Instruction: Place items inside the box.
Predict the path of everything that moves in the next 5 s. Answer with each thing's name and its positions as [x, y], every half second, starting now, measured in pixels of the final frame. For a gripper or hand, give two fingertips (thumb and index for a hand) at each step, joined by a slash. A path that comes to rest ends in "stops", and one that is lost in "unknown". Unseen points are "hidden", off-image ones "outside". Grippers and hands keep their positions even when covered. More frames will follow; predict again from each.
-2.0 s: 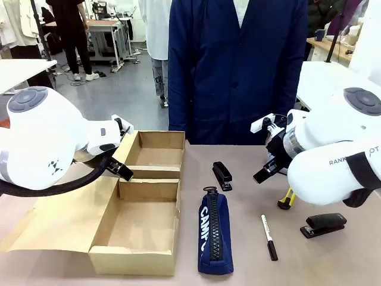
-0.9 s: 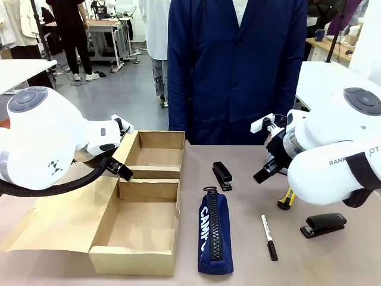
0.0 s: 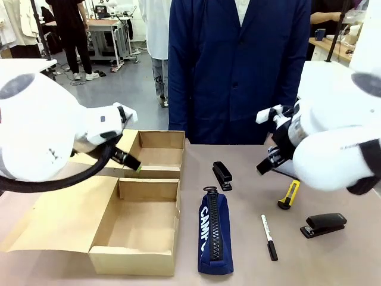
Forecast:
white marker with black cap: [269, 237] [269, 237] [269, 237] [269, 237] [269, 237] [269, 237] [269, 237] [264, 197] [175, 149] [146, 153] [143, 157]
hand on the left: outside outside outside outside [208, 125]/[210, 132] [254, 144]/[257, 154] [274, 235]/[283, 250] [266, 194]/[274, 210] [182, 144]/[180, 157] [164, 143]/[157, 151] [179, 131]/[170, 140]
robot's left gripper: [139, 169]/[119, 158] [100, 116]/[78, 120] outside outside outside stops
robot's right gripper: [282, 161]/[260, 172] [350, 141]/[321, 133] outside outside outside outside outside outside outside/[380, 167] [326, 200]/[310, 185] [282, 210]/[255, 202]

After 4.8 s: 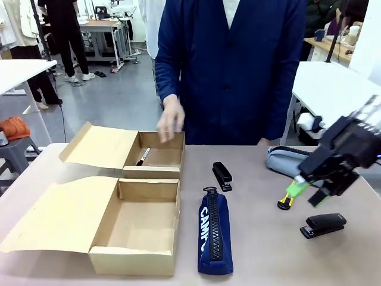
small black stapler: [222, 176] hidden hidden hidden hidden hidden [222, 176] [222, 176] [208, 159] [173, 142] [153, 155]
navy pencil case: [215, 233] [215, 233] [215, 233] [216, 233] [224, 235] [231, 236] [253, 241] [309, 252] [318, 237] [272, 207] [176, 196]
hand on the left: [179, 131]/[170, 140] outside outside outside outside outside [222, 139]/[219, 148] [231, 166]/[229, 176] [216, 160]/[212, 167] [180, 145]/[172, 149] [160, 155]/[148, 160]
robot's right gripper: [309, 207]/[287, 196] [244, 221]/[211, 219] [240, 226]/[207, 227] [232, 236]/[209, 237] [229, 235]/[213, 237] [222, 235]/[220, 235] [250, 243]/[247, 244] [325, 253]/[322, 254] [325, 242]/[322, 242] [266, 201]/[264, 200] [172, 188]/[170, 187]

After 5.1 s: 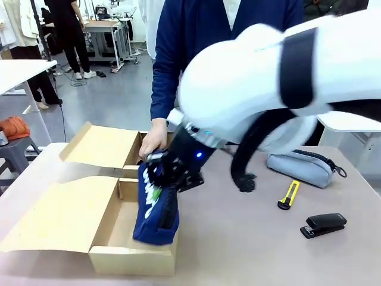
navy pencil case: [157, 200] [159, 196] [158, 201] [152, 213] [152, 216] stops
light blue pencil case: [301, 166] [301, 166] [301, 166] [301, 166] [301, 166] [301, 166] [301, 166] [301, 166] [301, 166] [301, 166] [291, 161]
hand on the left: [161, 154]/[148, 160] [161, 151]/[146, 160] outside outside outside outside outside outside outside outside [198, 144]/[193, 150]
hand on the right: outside outside outside outside outside outside outside outside outside [296, 142]/[305, 147] [291, 152]/[299, 158]
robot's right gripper: [159, 195]/[157, 195] [159, 196]/[157, 195] [161, 199]/[159, 199] [151, 217]/[149, 216] [159, 219]/[144, 217] [164, 219]/[139, 215] [166, 217]/[134, 211] [163, 209]/[128, 203] [182, 207]/[144, 199] [201, 188]/[163, 175] [259, 190]/[224, 169]

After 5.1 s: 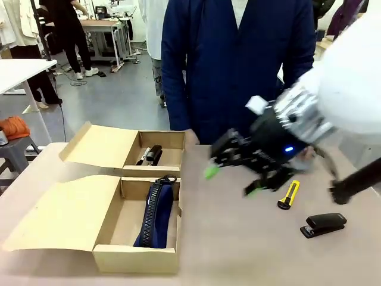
light blue pencil case: [289, 160] [256, 141] [224, 126] [169, 130] [168, 149] [169, 152] stops
hand on the left: [198, 144]/[193, 150] [209, 128]/[211, 134] [215, 113]/[220, 120] [168, 117]/[156, 119] [168, 137]/[156, 142] [175, 139]/[161, 145] [179, 138]/[166, 145] [178, 135]/[172, 142] outside outside outside
hand on the right: [289, 155]/[298, 161] [258, 132]/[268, 138] [236, 111]/[246, 117] [250, 131]/[252, 137] [262, 145]/[265, 151] [260, 145]/[264, 152] [255, 145]/[259, 153] [247, 145]/[251, 153] [248, 145]/[252, 153] [248, 145]/[253, 153] [249, 141]/[253, 147]
robot's right gripper: [246, 195]/[210, 175] [185, 229]/[145, 226] [267, 225]/[228, 215] outside outside outside outside outside outside/[378, 135] [376, 195]/[339, 161] outside

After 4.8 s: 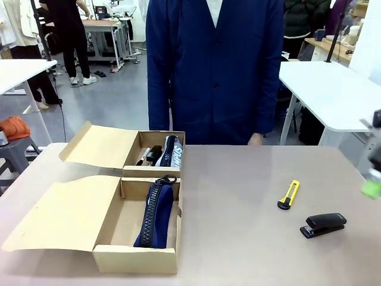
yellow utility knife: [289, 195] [289, 195] [289, 195] [280, 192] [237, 178] [194, 165] [150, 151] [144, 156] [145, 159] stops
hand on the left: outside outside outside outside outside outside [146, 132]/[141, 138] [144, 129]/[140, 138] [162, 132]/[155, 139] outside outside
hand on the right: [249, 145]/[253, 153] [249, 135]/[253, 139] [269, 174]/[277, 183] [279, 194]/[289, 205] [269, 178]/[278, 187] [258, 163]/[266, 170] [248, 147]/[255, 153] [254, 145]/[259, 152] [256, 145]/[260, 153] [249, 145]/[254, 152] [246, 145]/[250, 152]
robot's right gripper: outside/[369, 196] outside outside outside outside outside outside [362, 172]/outside [339, 186]/[371, 215] [321, 190]/[340, 215] [315, 216]/[332, 239]

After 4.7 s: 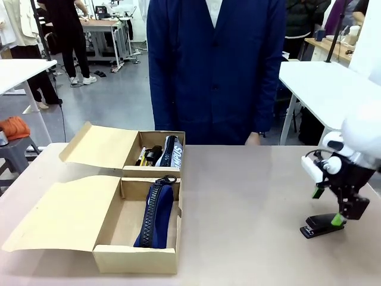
black stapler: [323, 225] [323, 225] [322, 225] [322, 223] [340, 223] [374, 220] [365, 210] [334, 202] [331, 201] [373, 211] [369, 205]
cardboard box with tabbed lid: [131, 151] [131, 151] [131, 151] [131, 151] [131, 151] [131, 151] [145, 145] [152, 147] [154, 151] [155, 154] [155, 155]
hand on the left: outside outside outside outside [157, 133]/[148, 138] [128, 123]/[130, 131] [128, 88]/[125, 109] [158, 104]/[150, 113] [181, 124]/[171, 124] [184, 131]/[177, 134] [181, 131]/[176, 134]
hand on the right: [246, 145]/[251, 152] [246, 145]/[250, 152] [246, 145]/[250, 152] [242, 144]/[247, 150] [185, 133]/[186, 141] [117, 144]/[112, 162] [126, 120]/[107, 140] [155, 131]/[147, 147] [174, 148]/[177, 158] [177, 158]/[180, 161] [188, 151]/[192, 154]
robot's right gripper: [317, 202]/[335, 226] [314, 217]/[330, 240] [317, 226]/[323, 234] [317, 225]/[324, 234] [328, 226]/[335, 235] outside outside [276, 208]/[268, 214] [372, 215]/[363, 217] outside outside

